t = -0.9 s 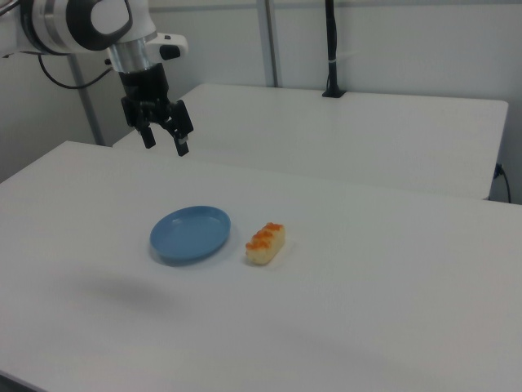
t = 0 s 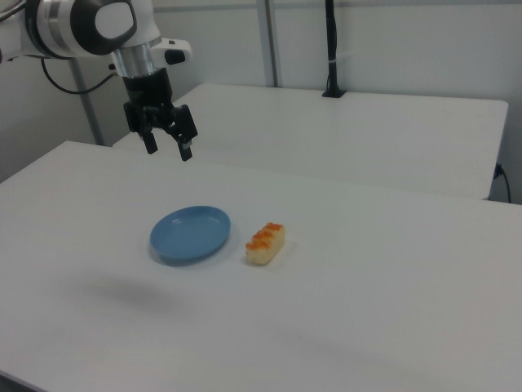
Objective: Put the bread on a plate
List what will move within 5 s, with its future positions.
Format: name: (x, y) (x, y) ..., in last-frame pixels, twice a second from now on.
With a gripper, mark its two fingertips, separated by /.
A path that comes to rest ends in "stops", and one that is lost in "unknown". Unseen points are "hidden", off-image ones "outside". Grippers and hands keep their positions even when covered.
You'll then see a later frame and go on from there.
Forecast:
golden bread roll: (266, 243) (266, 243) (266, 243) (266, 243) (266, 243) (266, 243) (266, 243) (243, 237) (218, 229) (195, 223) (196, 224)
gripper: (188, 159)/(156, 153) (198, 160)/(165, 155) (230, 174)/(197, 168) (259, 196)/(226, 189) (275, 229)/(243, 222) (282, 240)/(252, 232) (279, 246)/(259, 240) (278, 237)/(260, 232) (224, 219)/(206, 215) (208, 225)/(192, 220) (209, 227)/(188, 220)

